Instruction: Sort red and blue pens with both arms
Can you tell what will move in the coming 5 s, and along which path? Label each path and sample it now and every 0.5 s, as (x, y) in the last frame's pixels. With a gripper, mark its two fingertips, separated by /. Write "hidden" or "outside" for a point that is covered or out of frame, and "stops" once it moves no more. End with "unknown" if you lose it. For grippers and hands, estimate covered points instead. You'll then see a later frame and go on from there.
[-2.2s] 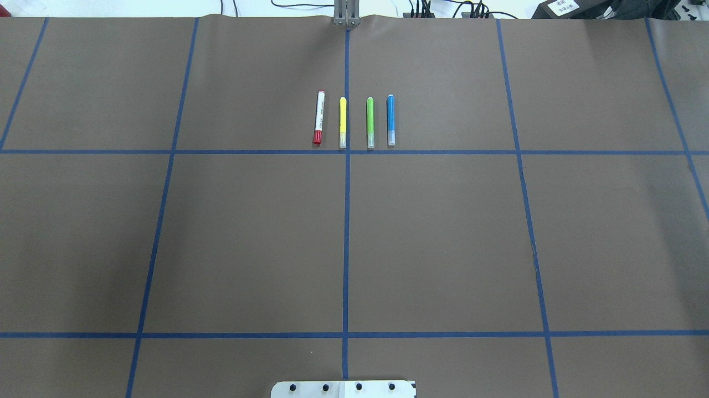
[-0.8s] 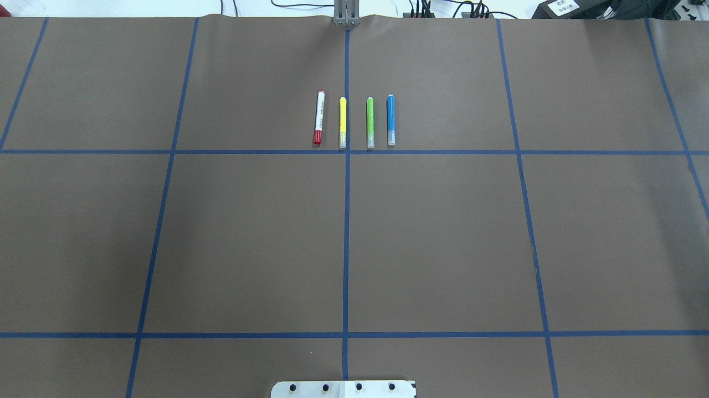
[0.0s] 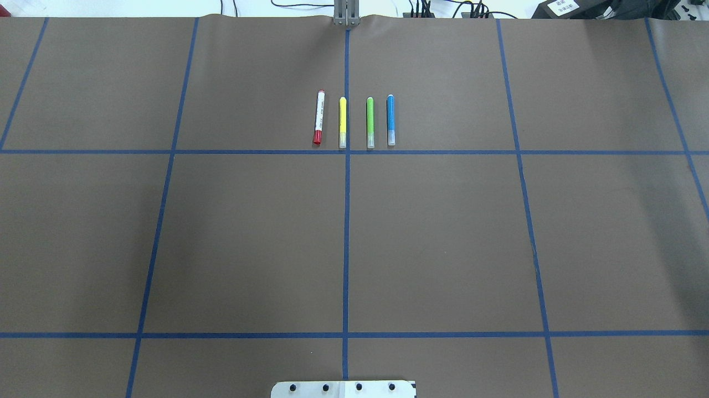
robot's left gripper: outside outside/(17, 44) (65, 48)/(106, 44) (148, 85)/(190, 74) (219, 118)/(261, 111) (255, 117)/(295, 119) (280, 117)/(318, 120) (298, 127)/(322, 129) (307, 135)/(324, 136) stops
robot's right gripper: outside outside (702, 71)/outside (611, 85)/(655, 84) (582, 95)/(627, 93) stops

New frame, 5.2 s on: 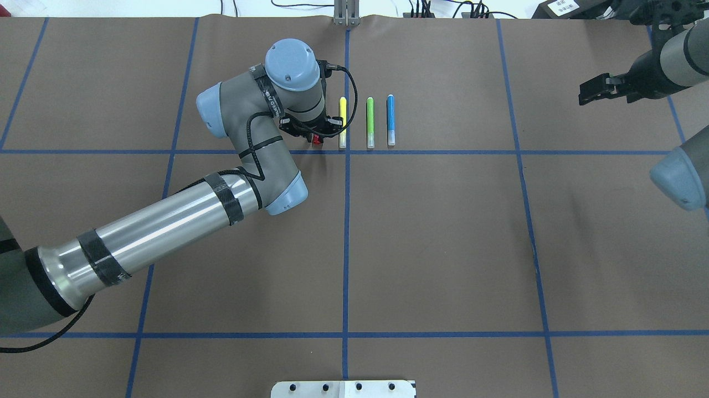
white marker with red cap: (319, 117) (321, 112) (321, 105) (255, 127) (219, 139) hidden hidden hidden hidden hidden hidden
robot's left gripper: (310, 139)/(319, 140) (318, 134)/(325, 134) (320, 127)/(328, 127) (263, 149)/(272, 149) (155, 185)/(165, 187) (17, 224)/(29, 226) outside outside outside outside outside
robot's right gripper: (583, 100)/(627, 98) (583, 101)/(627, 98) (583, 101)/(627, 99) (584, 102)/(628, 99) (584, 103)/(629, 101) (584, 104)/(628, 102) (582, 107)/(626, 104) (577, 108)/(621, 104) (576, 109)/(620, 105) stops

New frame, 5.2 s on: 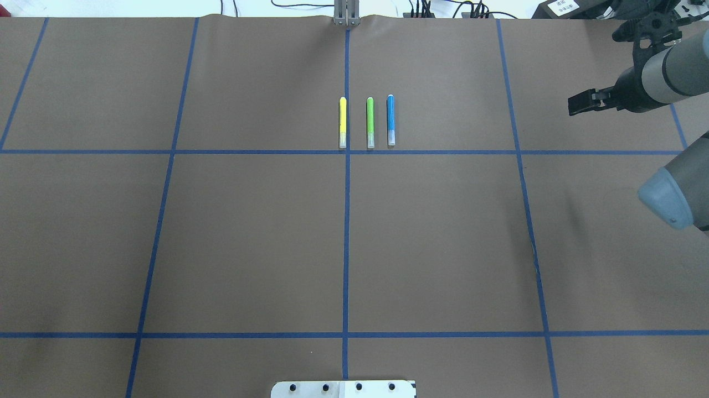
robot's right gripper: (572, 111)/(616, 106) (570, 113)/(613, 107) (565, 117)/(607, 110) (564, 119)/(606, 113) (562, 119)/(605, 114) stops

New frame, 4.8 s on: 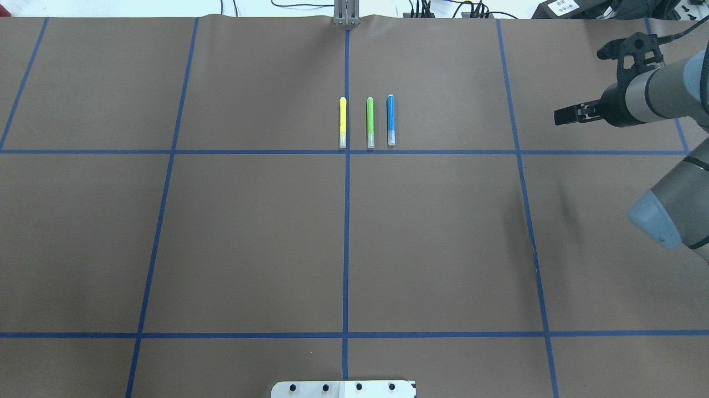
robot's right gripper: (558, 119)/(600, 113) (558, 119)/(600, 113) (558, 119)/(600, 113) (558, 119)/(600, 114) (556, 121)/(597, 117) (542, 123)/(583, 123) (491, 116)/(536, 118) (425, 131)/(469, 133) (395, 121)/(436, 123) (381, 119)/(417, 122) (380, 134)/(407, 136)

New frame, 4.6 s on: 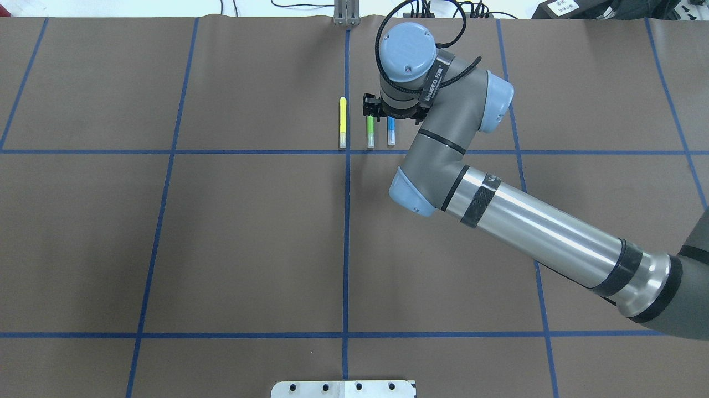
blue pen: (391, 121) (391, 121) hidden hidden hidden hidden hidden (445, 94) (467, 97) (511, 112) (537, 123)
robot's right gripper: (379, 123)/(412, 126) (383, 136)/(408, 138) (387, 138)/(405, 139) (390, 141)/(407, 142) (392, 142)/(404, 143) (390, 141)/(397, 141) (395, 124)/(403, 124) (437, 121)/(445, 121) (470, 120)/(479, 119) (511, 138)/(520, 137) (595, 167)/(603, 165)

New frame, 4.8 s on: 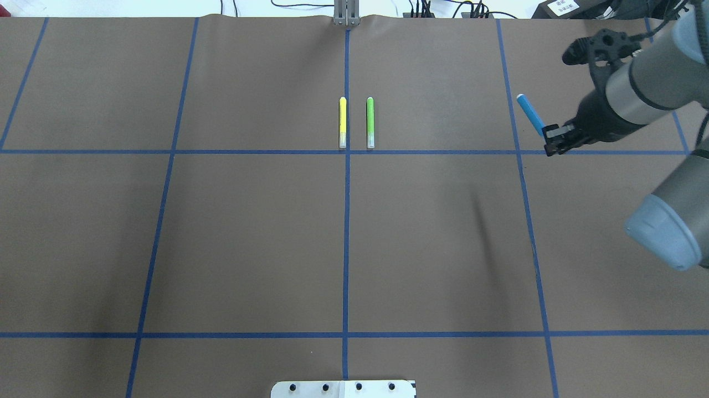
robot's right gripper: (543, 149)/(552, 148) (656, 186)/(664, 182) outside outside outside outside outside outside outside outside outside

